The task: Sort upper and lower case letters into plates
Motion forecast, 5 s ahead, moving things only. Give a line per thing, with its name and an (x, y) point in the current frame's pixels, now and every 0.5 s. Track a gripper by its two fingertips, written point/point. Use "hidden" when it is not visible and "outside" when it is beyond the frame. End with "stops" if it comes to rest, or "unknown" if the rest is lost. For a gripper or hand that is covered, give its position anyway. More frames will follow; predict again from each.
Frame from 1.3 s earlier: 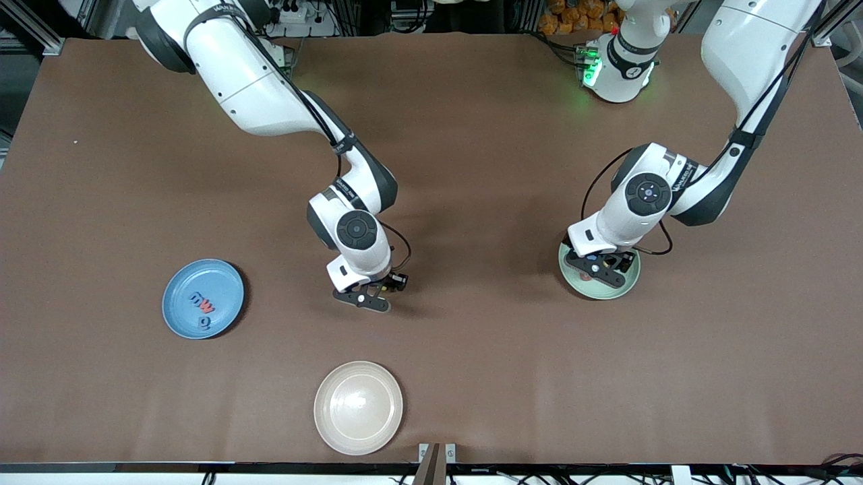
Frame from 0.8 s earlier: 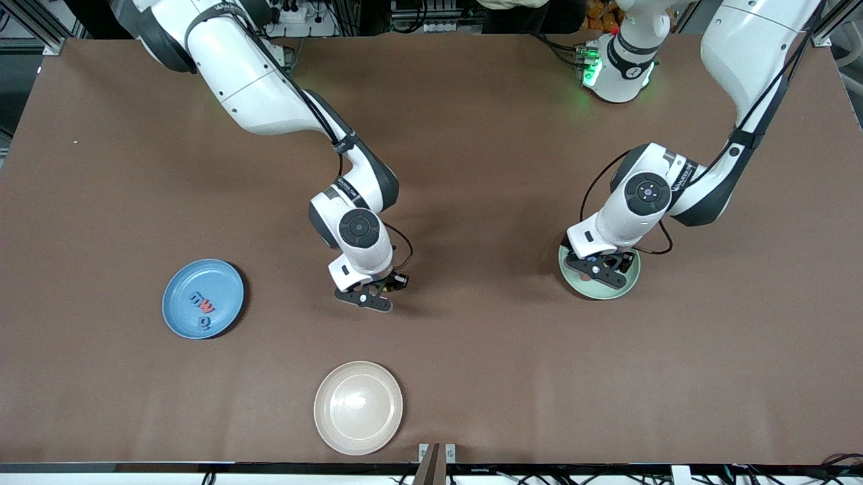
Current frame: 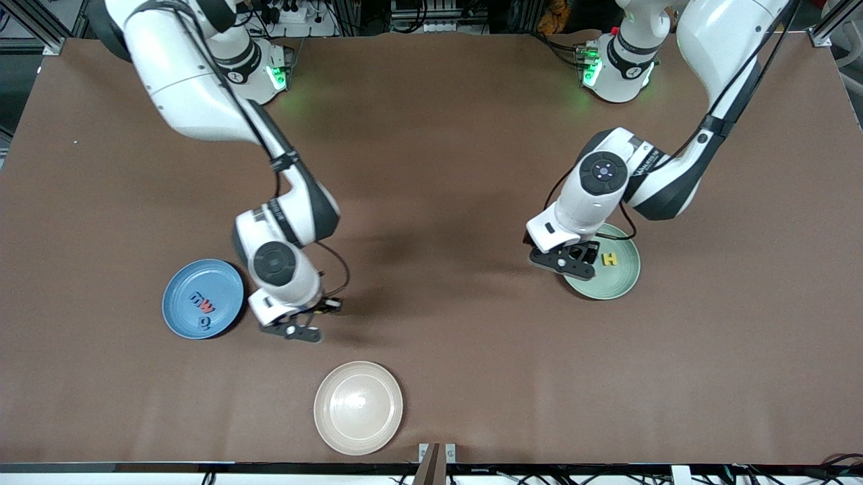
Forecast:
robot's left gripper: (534, 251)/(572, 263) (507, 246)/(545, 256) (511, 253)/(550, 262) (525, 270)/(566, 277) (562, 285)/(606, 295) (626, 275)/(677, 282) (670, 244)/(726, 248) (708, 196)/(761, 197) (720, 173)/(776, 174) (720, 170)/(777, 171) (711, 165)/(768, 169)
robot's right gripper: (312, 307)/(323, 309) (216, 318)/(227, 319) (197, 309)/(214, 309) (197, 285)/(235, 283) (197, 259)/(238, 255) (176, 225)/(221, 223) (137, 196)/(188, 190) (99, 183)/(156, 176) (78, 164)/(137, 158) (77, 173)/(136, 167) (81, 176)/(139, 170)

